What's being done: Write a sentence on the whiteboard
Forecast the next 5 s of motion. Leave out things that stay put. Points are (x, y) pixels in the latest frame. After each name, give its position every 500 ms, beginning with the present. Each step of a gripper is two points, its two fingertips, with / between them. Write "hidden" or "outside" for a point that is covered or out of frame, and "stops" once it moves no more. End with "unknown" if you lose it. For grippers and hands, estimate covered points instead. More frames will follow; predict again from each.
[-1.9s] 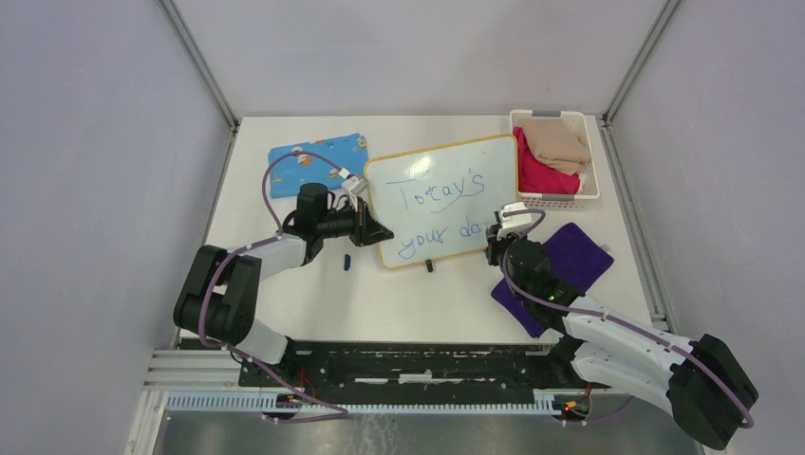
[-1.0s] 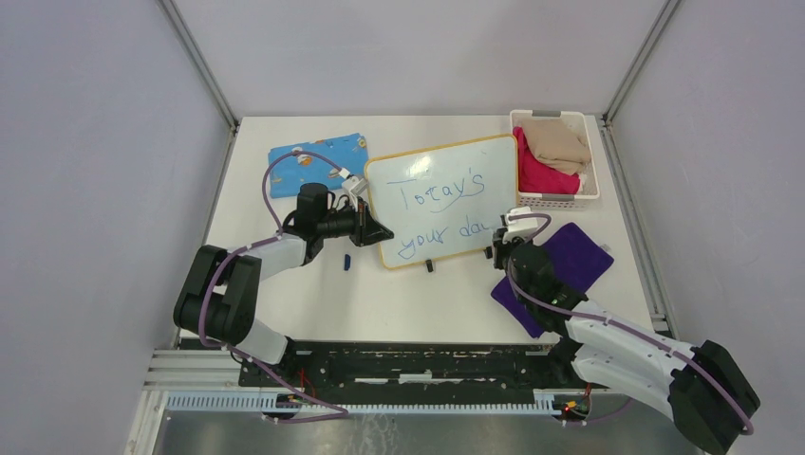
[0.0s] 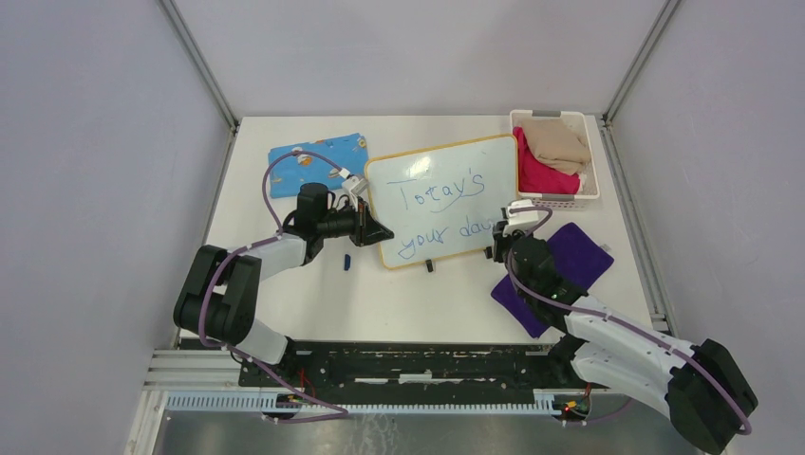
white marker pen: (497, 227) (498, 236) (491, 245) (487, 245) (494, 237) (525, 232) (510, 234) (513, 223) (519, 231) stops
robot's right gripper: (496, 227)/(499, 226) (496, 235)/(499, 234) (491, 243)/(494, 242) (470, 255)/(472, 254) (504, 225)/(507, 225) (524, 230)/(527, 230) (503, 227)/(506, 226) (512, 217)/(515, 217) (522, 230)/(525, 230) (518, 229)/(520, 229) (516, 234)/(519, 234)

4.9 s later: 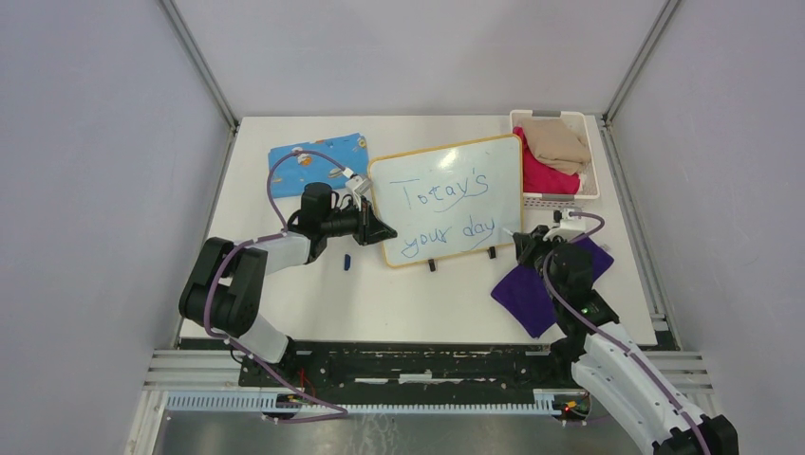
robot's left gripper: (394, 232)/(396, 234) (394, 232)/(396, 234) (394, 233)/(396, 234) (394, 233)/(396, 234) (394, 232)/(396, 234) (382, 251)/(392, 256) (333, 226)/(363, 233) (312, 254)/(344, 248) (332, 264)/(354, 262) (336, 259)/(350, 259) (340, 259)/(347, 259)

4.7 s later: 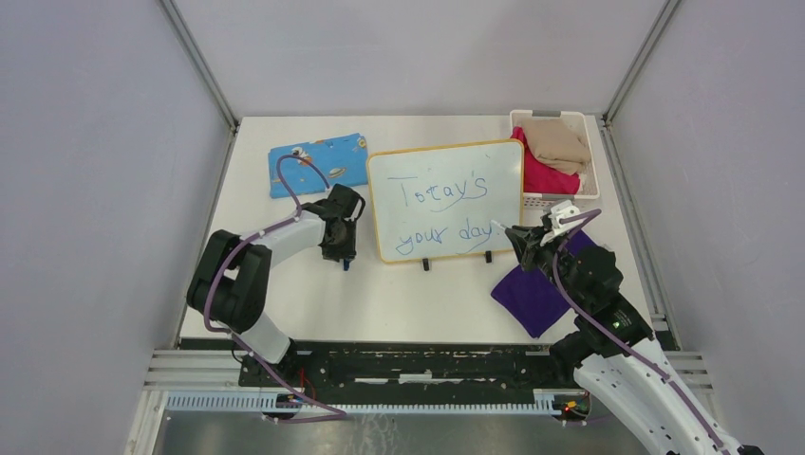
white marker pen: (509, 231) (509, 231) (509, 231) (510, 231) (510, 230) (504, 220) (498, 210) (472, 209) (438, 230) (419, 222) (407, 214)
blue marker cap: (346, 263) (341, 263) (341, 263) (342, 262) (343, 261) hidden hidden hidden (346, 157) (352, 153) (353, 154)
robot's left gripper: (339, 259)/(349, 259) (333, 258)/(343, 257) (334, 265)/(347, 263) (338, 262)/(346, 260) (340, 259)/(345, 258) (336, 261)/(340, 261) (324, 223)/(327, 222) (341, 179)/(343, 178) (340, 154)/(340, 153) (353, 147)/(353, 146) (352, 150)/(351, 149)
robot's right gripper: (507, 229)/(510, 227) (508, 228)/(511, 227) (508, 229)/(511, 227) (508, 229)/(511, 228) (509, 229)/(512, 227) (508, 229)/(511, 228) (501, 215)/(504, 213) (451, 183)/(454, 180) (421, 243)/(425, 240) (422, 222)/(426, 219) (405, 213)/(409, 210)

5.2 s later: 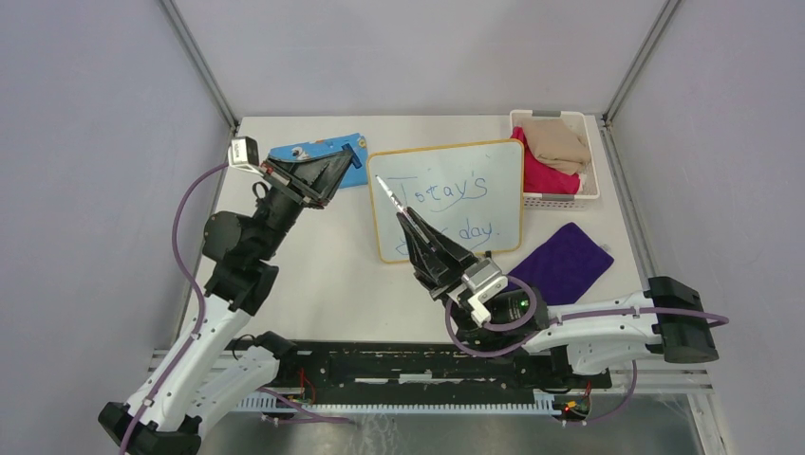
white marker pen: (402, 211) (391, 215) (389, 214) (386, 212) stops
robot's right gripper: (401, 212)/(405, 209) (390, 215)/(394, 212) (387, 214)/(391, 211) (385, 210)/(389, 207) stops

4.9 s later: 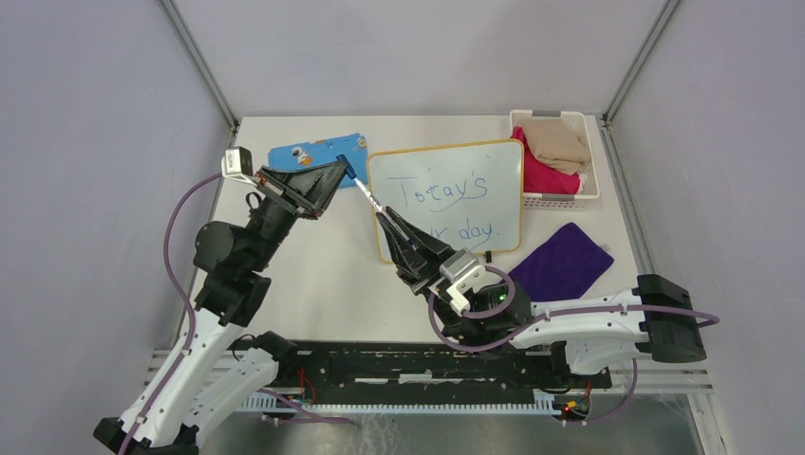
white marker pen: (381, 210) (380, 209) (374, 204) (366, 196) (359, 190) (364, 186) (388, 188) (407, 197) (408, 200) (403, 202) (398, 202)
blue marker cap: (346, 167) (346, 167) (345, 166) (343, 162) (339, 158) (343, 154) (366, 156) (382, 164) (382, 168) (377, 171) (374, 173)
robot's left gripper: (346, 161)/(345, 160) (346, 162)/(345, 161) (348, 164)/(347, 163) (345, 160)/(344, 159) (340, 156)/(339, 155) (344, 166)/(341, 163) (332, 164)/(331, 159) (340, 146)/(349, 144) (365, 144)/(367, 145) (373, 149)/(370, 151) (379, 156)/(377, 158)
robot's right gripper: (380, 210)/(384, 207) (379, 208)/(383, 205) (374, 204)/(378, 201) (364, 193)/(368, 190) (358, 188)/(362, 186) (360, 185)/(364, 182) (385, 188)/(390, 186) (410, 196)/(414, 193) (407, 201)/(411, 198) (400, 204)/(405, 200) (396, 203)/(400, 200)

